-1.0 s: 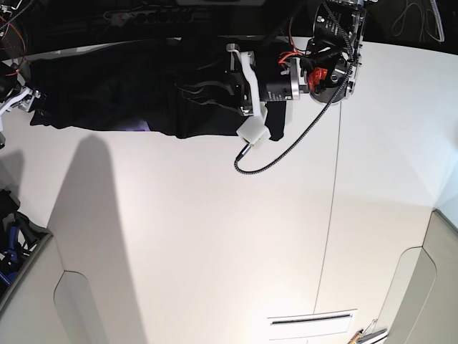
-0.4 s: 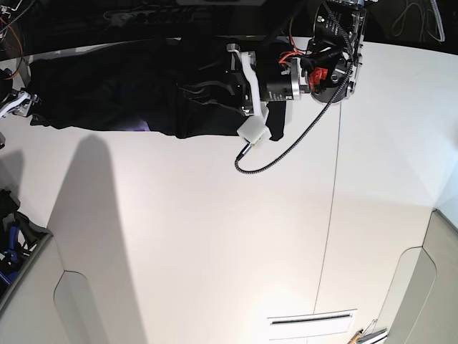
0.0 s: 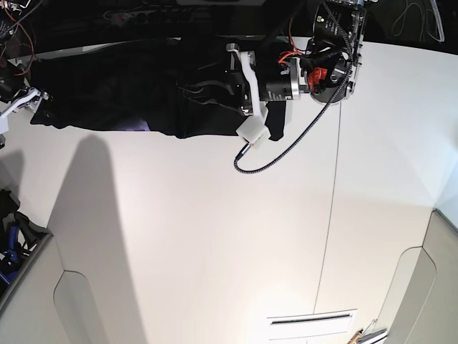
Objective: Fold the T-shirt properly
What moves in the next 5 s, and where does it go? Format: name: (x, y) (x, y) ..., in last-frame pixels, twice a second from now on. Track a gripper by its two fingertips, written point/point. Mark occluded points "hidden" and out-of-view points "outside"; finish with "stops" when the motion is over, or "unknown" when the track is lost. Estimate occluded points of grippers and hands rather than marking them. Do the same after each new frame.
black T-shirt with sun print: (163, 88) (168, 88) (188, 89) (230, 94) (249, 92) (251, 91) (253, 91) stops
robot's left gripper: (191, 88)/(183, 76) (245, 104)/(241, 100) (299, 90)/(299, 90) (299, 90)/(299, 90) (299, 90)/(299, 90) (297, 92)/(297, 92) (305, 98)/(301, 96) (357, 130)/(353, 128) (274, 93)/(273, 92) (303, 96)/(302, 95) (337, 133)/(336, 132)
robot's right gripper: (60, 114)/(42, 108) (55, 108)/(54, 108) (89, 121)/(88, 121) (230, 120)/(228, 122) (292, 97)/(290, 99) (310, 92)/(296, 105) (318, 102)/(304, 121) (248, 143)/(247, 143) (242, 112)/(241, 112) (215, 83)/(215, 83) (231, 112)/(231, 112)

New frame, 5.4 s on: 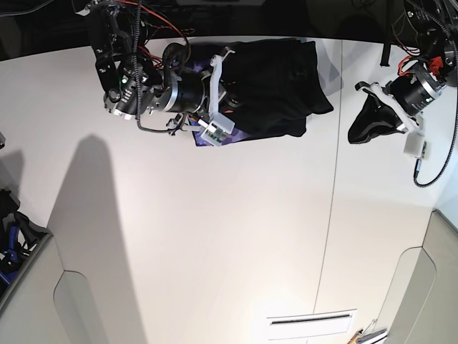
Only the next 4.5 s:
black T-shirt with sun print: (255, 90) (181, 129) (83, 142) (48, 137) (41, 136) stops
robot's left gripper: (349, 134)/(348, 134) (349, 134)/(348, 134) (349, 135)/(348, 135) (348, 137)/(347, 137) (377, 156)/(376, 155) (383, 77)/(383, 76) outside outside (307, 6)/(306, 5) unknown
robot's right gripper: (242, 99)/(241, 99) (201, 129)/(201, 129) (65, 142)/(65, 142) (30, 167)/(30, 166) (26, 191)/(26, 190) (71, 78)/(71, 78) outside outside outside unknown

